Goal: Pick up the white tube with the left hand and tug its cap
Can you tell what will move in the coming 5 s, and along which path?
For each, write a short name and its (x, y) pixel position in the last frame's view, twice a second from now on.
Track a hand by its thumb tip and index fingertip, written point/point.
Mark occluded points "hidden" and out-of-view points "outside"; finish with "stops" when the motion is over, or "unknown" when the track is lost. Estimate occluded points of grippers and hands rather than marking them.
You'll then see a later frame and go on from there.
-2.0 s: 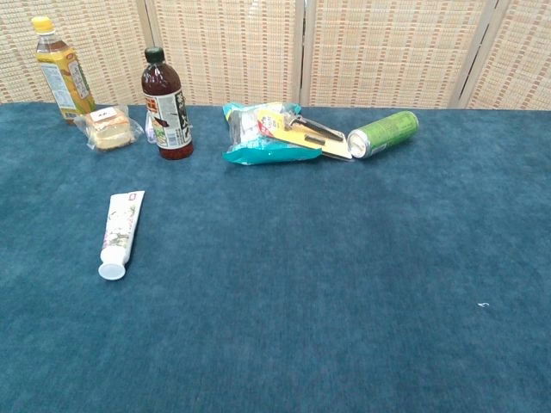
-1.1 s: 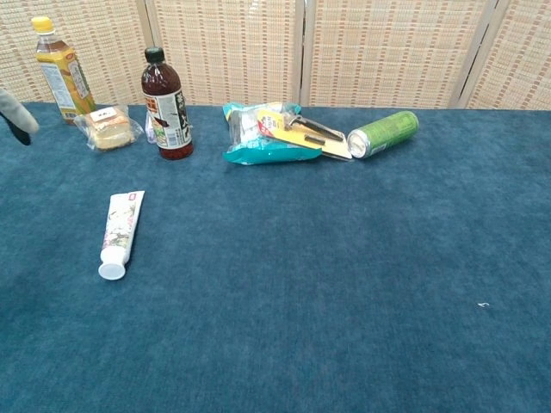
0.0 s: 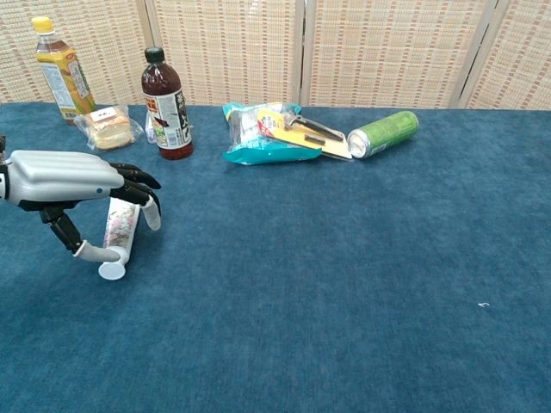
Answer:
white floral tube: (121, 233) (115, 234) (75, 222) (64, 217) (64, 217) (68, 211) (69, 207) (69, 207) (69, 208) (67, 207) (65, 203)
left robot hand: (118, 256)/(156, 228) (100, 263)/(131, 238) (71, 244)/(95, 224) (39, 213)/(84, 176) (53, 237)/(111, 183) (88, 231)/(138, 178) (96, 197)/(140, 147) (53, 216)/(88, 187) (59, 219)/(90, 191) (62, 220)/(85, 196) (67, 212)/(79, 194)

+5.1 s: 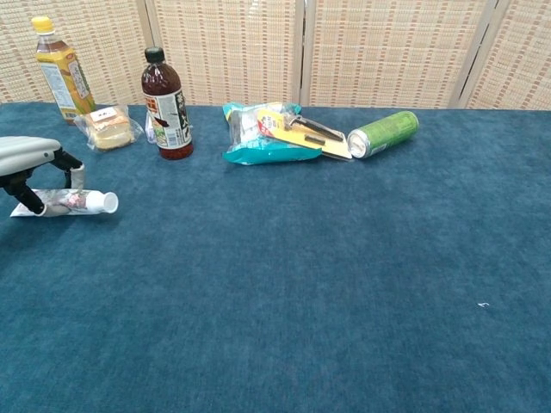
white floral tube: (65, 202) (68, 191) (89, 171) (137, 161) (175, 155) (186, 152) (181, 153) (171, 150) (163, 146) (160, 145) (148, 161)
left robot hand: (68, 210)/(77, 194) (76, 197)/(77, 179) (103, 176)/(105, 153) (148, 168)/(155, 137) (188, 163)/(194, 131) (200, 158)/(206, 128) (198, 157)/(204, 127) (195, 152)/(198, 123) (188, 149)/(191, 120) (184, 147)/(188, 118) (163, 166)/(170, 138)
right robot hand: outside outside (486, 122)/(427, 65) (380, 121)/(325, 69) (320, 140)/(267, 91) (299, 154)/(250, 110) (303, 156)/(256, 115) (310, 159)/(264, 120) (316, 163)/(272, 125) (321, 162)/(279, 124) (365, 133)/(324, 91)

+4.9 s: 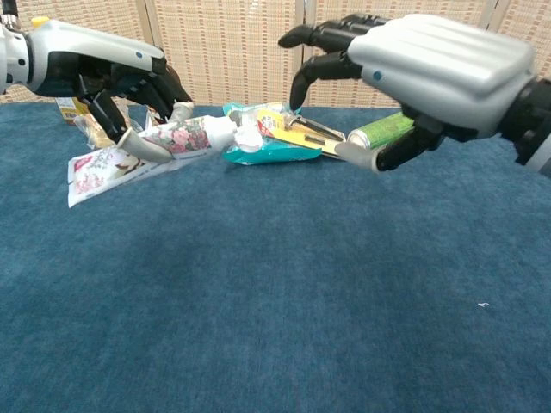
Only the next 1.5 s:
white floral tube: (154, 153) (135, 194) (154, 228) (162, 224)
left robot hand: (171, 158)/(177, 128) (135, 190)/(145, 171) (98, 178)/(125, 171) (26, 141)/(63, 120)
right robot hand: (337, 148)/(294, 108) (472, 85)/(434, 38) (549, 73)/(522, 24) outside

